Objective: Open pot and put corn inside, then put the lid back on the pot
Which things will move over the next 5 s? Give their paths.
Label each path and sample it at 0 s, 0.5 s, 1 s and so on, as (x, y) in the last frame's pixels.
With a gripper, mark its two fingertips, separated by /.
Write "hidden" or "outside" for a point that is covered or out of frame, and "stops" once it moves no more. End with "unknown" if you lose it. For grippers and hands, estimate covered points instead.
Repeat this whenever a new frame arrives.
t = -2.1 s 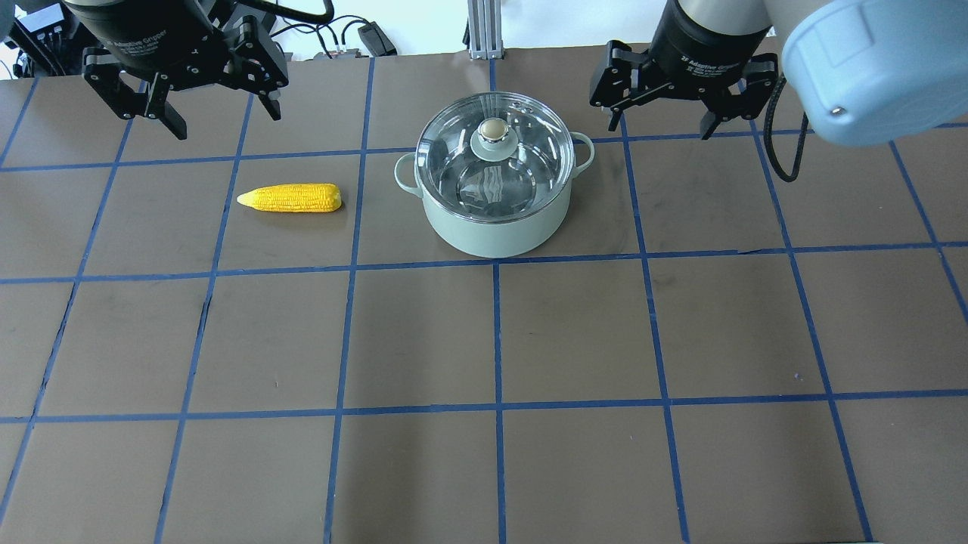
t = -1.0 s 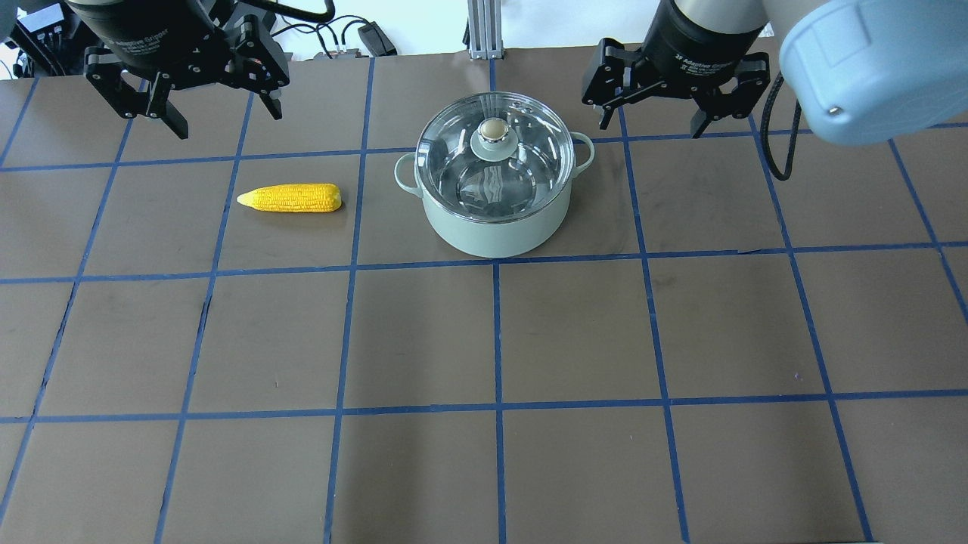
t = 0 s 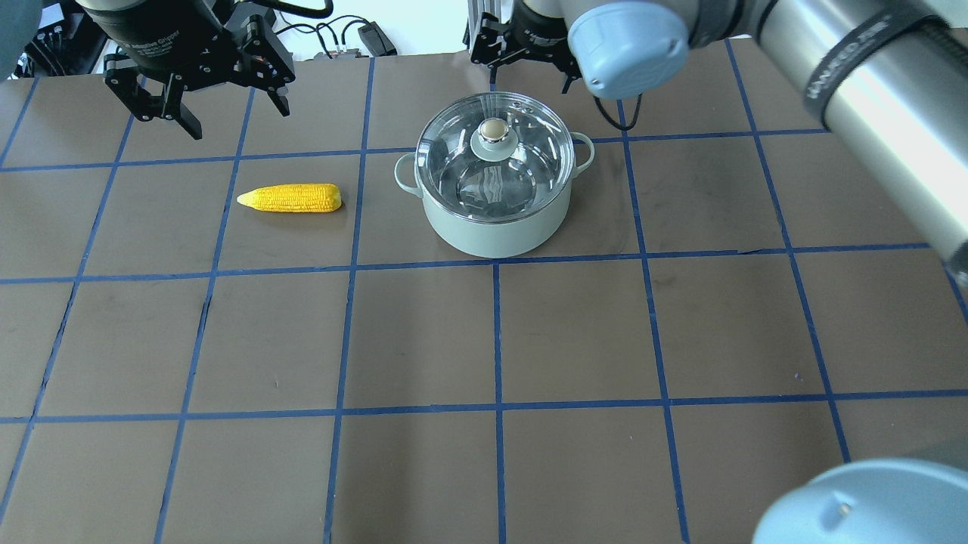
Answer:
glass pot lid: (495, 156) (495, 156) (495, 156) (495, 156) (495, 156) (495, 156) (493, 150) (516, 130) (587, 117) (628, 130) (658, 150)
robot's left gripper: (202, 135)/(279, 110) (189, 136)/(261, 104) (166, 151)/(231, 112) (196, 166)/(237, 125) (214, 158)/(229, 116) (251, 167)/(255, 127) (277, 179)/(282, 141) (283, 205)/(294, 168) (283, 215)/(296, 179) (288, 212)/(299, 187) (292, 202)/(299, 184)
robot's right gripper: (479, 88)/(541, 98) (470, 117)/(528, 121) (476, 132)/(528, 135) (477, 131)/(520, 134) (478, 131)/(517, 134) (479, 131)/(514, 134) (481, 131)/(512, 133) (484, 100)/(517, 102) (559, 78)/(598, 80) (628, 96)/(671, 98) (637, 108)/(681, 110)

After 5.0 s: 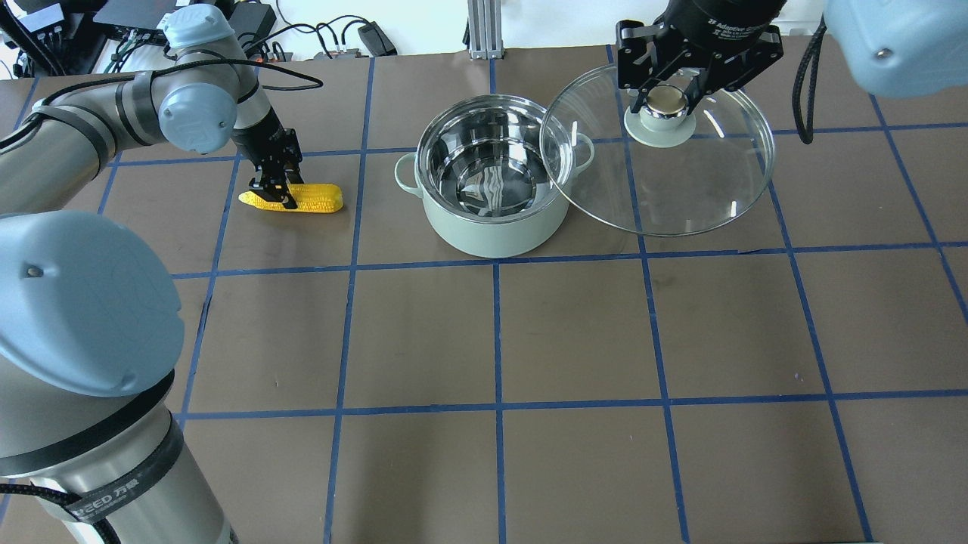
yellow corn cob: (292, 198) (301, 168) (353, 110) (431, 102) (466, 113) (474, 118) (483, 122) (488, 130) (487, 138) (493, 153) (505, 183)
glass pot lid: (658, 150) (661, 156) (661, 162) (664, 162) (669, 163) (672, 162) (672, 162) (674, 162) (676, 162) (679, 162) (684, 163)
robot's left gripper: (292, 203)/(299, 185) (294, 180)/(304, 162) (352, 111)/(358, 96) (439, 111)/(442, 95) (472, 121)/(472, 106) (480, 125)/(478, 110) (492, 132)/(491, 117) (493, 137)/(492, 122) (491, 147)/(490, 133) (492, 150)/(490, 126) (488, 144)/(488, 115)
robot's right gripper: (636, 108)/(681, 109) (638, 114)/(683, 116) (638, 120)/(683, 121) (641, 121)/(687, 123) (645, 122)/(691, 123) (650, 121)/(695, 121) (648, 121)/(694, 121) (651, 121)/(696, 121) (653, 121)/(699, 120) stops

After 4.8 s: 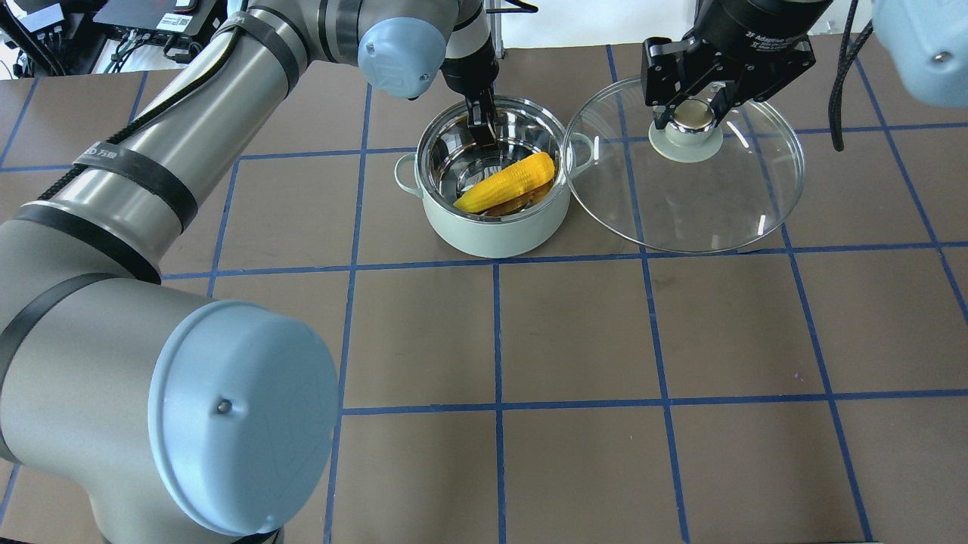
glass pot lid: (684, 163) (685, 163) (687, 163) (678, 140) (598, 124) (533, 133) (498, 147) (495, 154) stops
robot's left gripper: (491, 147)/(490, 119) (466, 135)/(471, 103) (394, 135)/(423, 88) (278, 149)/(333, 109) (207, 126)/(278, 100) (185, 126)/(264, 113) (179, 151)/(261, 136) (207, 153)/(290, 144) (222, 146)/(303, 147) stops
robot's right gripper: (660, 123)/(705, 121) (661, 123)/(706, 121) (661, 121)/(707, 120) (663, 114)/(708, 113) (614, 79)/(655, 79) (498, 107)/(532, 109) (481, 120)/(514, 121) (480, 128)/(512, 128) stops

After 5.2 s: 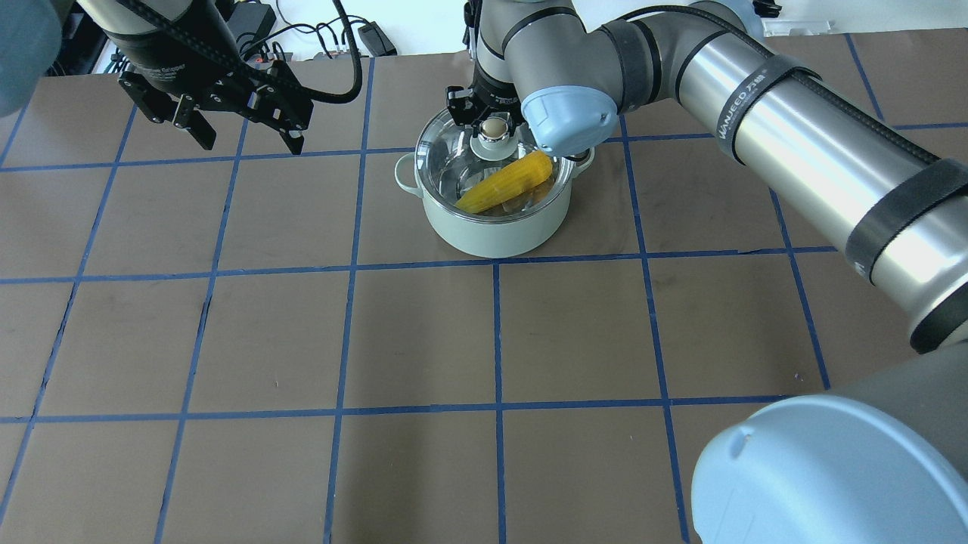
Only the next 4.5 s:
robot's left gripper: (216, 146)/(297, 150) (214, 147)/(294, 150) (211, 146)/(292, 148) (210, 145)/(292, 147) (209, 145)/(291, 147) (210, 147)/(291, 149) (207, 142)/(289, 144) (204, 141)/(287, 143) (199, 147)/(281, 149) (189, 146)/(272, 147)
robot's right gripper: (478, 133)/(510, 132) (477, 130)/(508, 129) (477, 129)/(508, 128) (478, 131)/(509, 130) (481, 137)/(512, 136) (482, 138)/(513, 137) (475, 122)/(534, 119) (561, 103)/(630, 106) (652, 122)/(735, 128) (666, 126)/(751, 131)

